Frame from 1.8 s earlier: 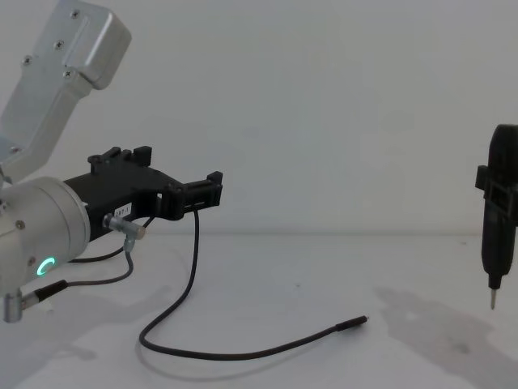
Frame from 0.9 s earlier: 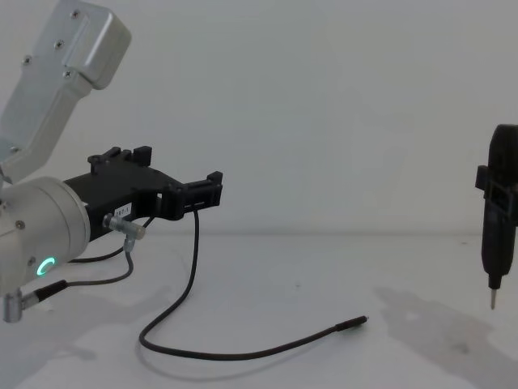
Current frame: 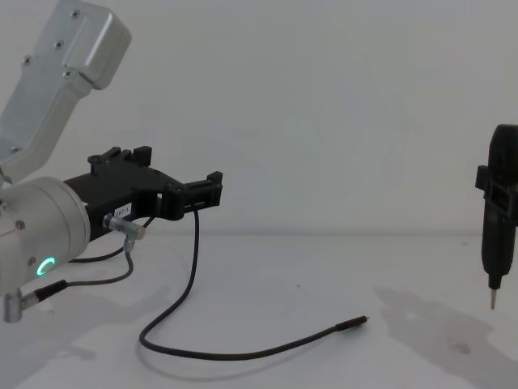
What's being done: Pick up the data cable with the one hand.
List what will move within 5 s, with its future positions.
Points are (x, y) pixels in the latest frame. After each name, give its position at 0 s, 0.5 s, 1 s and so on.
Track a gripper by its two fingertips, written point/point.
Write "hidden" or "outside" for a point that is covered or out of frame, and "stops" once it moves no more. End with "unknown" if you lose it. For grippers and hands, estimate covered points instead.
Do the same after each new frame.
left gripper: (215, 178)/(143, 155) (215, 178)/(143, 155) (223, 181)/(153, 152) (243, 211)/(182, 167) (262, 240)/(212, 183) (265, 303)/(226, 233) (272, 340)/(233, 271) (279, 349)/(238, 282) (287, 352)/(243, 288) (291, 355)/(246, 293) (294, 358)/(248, 297)

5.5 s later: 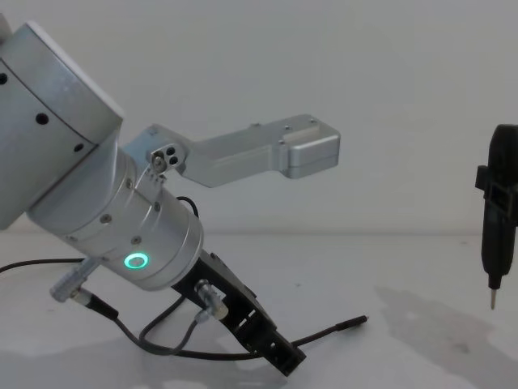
black data cable: (185, 293) (180, 290) (174, 285) (173, 283) (176, 279) (186, 264) (193, 250) (195, 244) (196, 241) stops
black test pen: (500, 209) (500, 209) (500, 209) (500, 209) (500, 203) (499, 160) (498, 108) (483, 91) (468, 85) (457, 84) (449, 83)
left gripper: (296, 361)/(250, 301) (288, 352)/(255, 308) (278, 340)/(261, 317) (271, 332)/(265, 324) (274, 322)/(270, 316) (286, 289)/(282, 281) (286, 259)/(284, 250) (285, 246)/(282, 237) (284, 239)/(281, 230) stops
right gripper: (491, 185)/(481, 176) (491, 185)/(481, 176) (491, 185)/(481, 176) (491, 185)/(481, 176) (491, 178)/(480, 170) (492, 131)/(481, 125) (496, 67)/(487, 65) (482, 44)/(475, 46) (465, 38)/(461, 42) (453, 41)/(450, 45) (444, 43)/(441, 47)

